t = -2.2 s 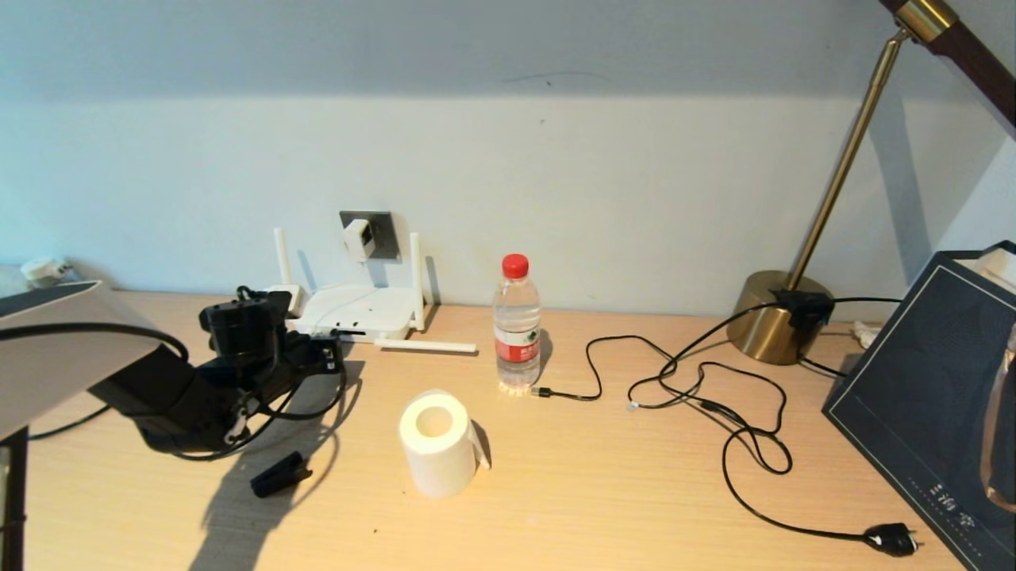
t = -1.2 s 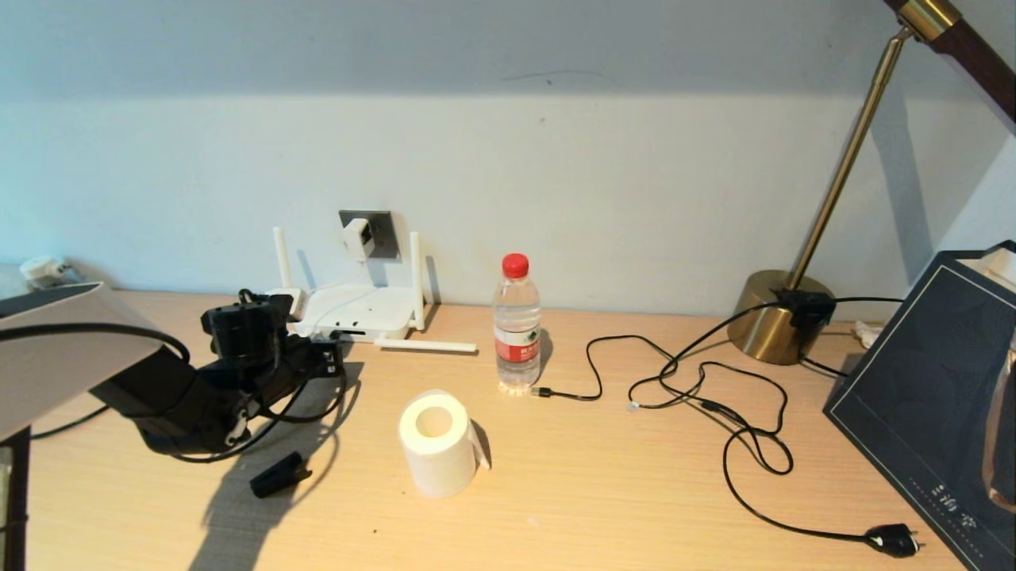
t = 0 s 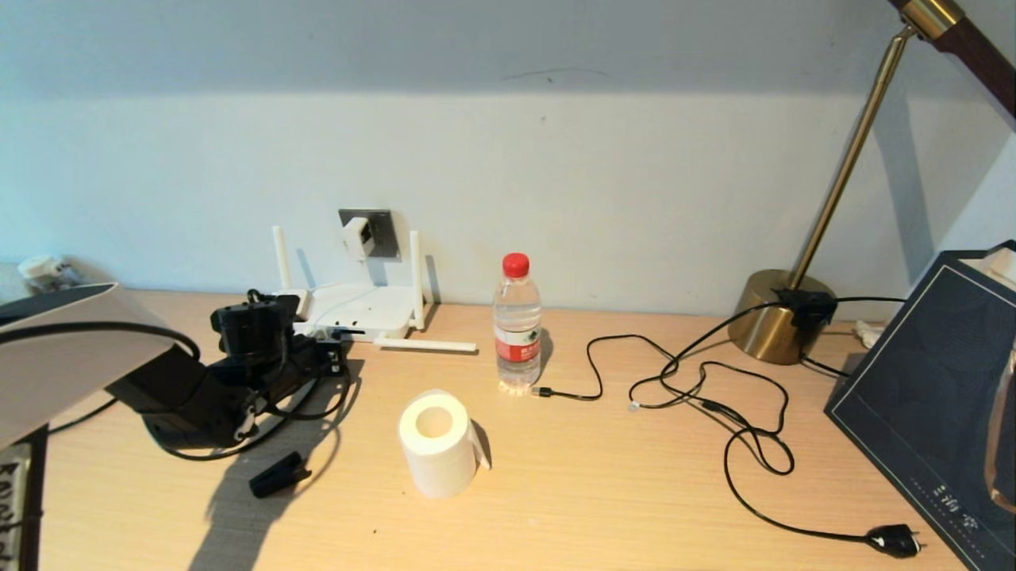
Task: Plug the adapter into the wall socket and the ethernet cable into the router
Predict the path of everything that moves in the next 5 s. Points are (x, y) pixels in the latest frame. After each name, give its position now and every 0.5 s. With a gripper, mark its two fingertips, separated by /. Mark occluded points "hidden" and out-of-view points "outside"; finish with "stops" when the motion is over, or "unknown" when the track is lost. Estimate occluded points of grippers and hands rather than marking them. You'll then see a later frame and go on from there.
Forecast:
black ethernet cable: (214, 417) (212, 418) (209, 421) (203, 428) (201, 429) (186, 434) (162, 408) (164, 403) stops
robot's left gripper: (332, 337)/(335, 337) (331, 333)/(334, 333) (329, 337)/(331, 337) (324, 341)/(327, 342) (324, 342)/(327, 343) (327, 368)/(329, 368) (324, 354)/(327, 354) (333, 351)/(336, 351) (336, 345)/(338, 345) stops

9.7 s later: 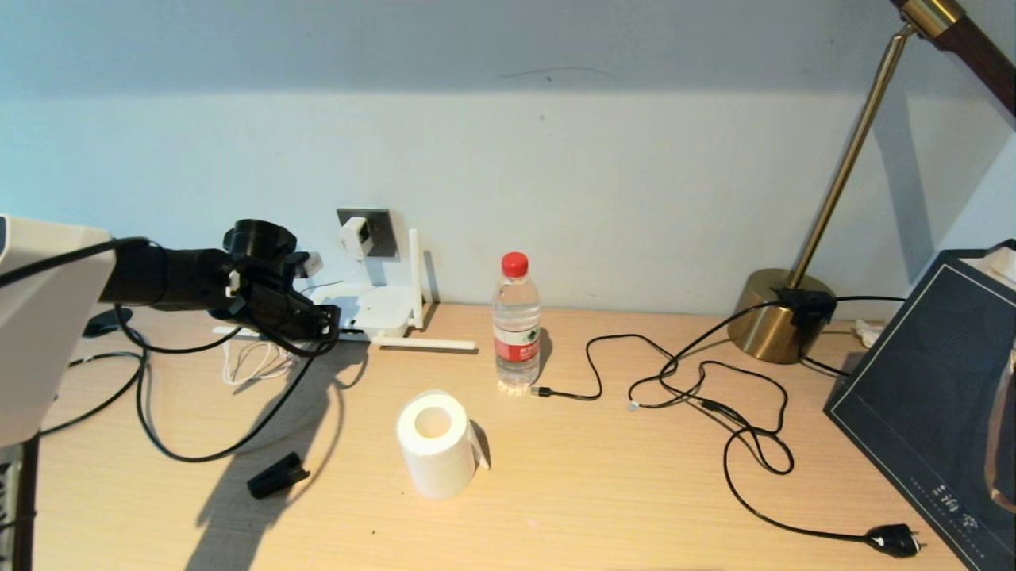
black ethernet cable: (163, 395) (163, 395) (163, 393) (162, 392) (161, 389) (157, 383) (152, 370) (152, 371) (159, 396) stops
robot's left gripper: (333, 330)/(335, 330) (333, 329)/(335, 329) (331, 328)/(333, 328) (330, 327)/(332, 327) (328, 324)/(331, 324) (327, 319)/(330, 319) (325, 313)/(327, 313) (325, 313)/(327, 314) (310, 323)/(344, 325) (294, 325)/(345, 329) (273, 336)/(335, 343)

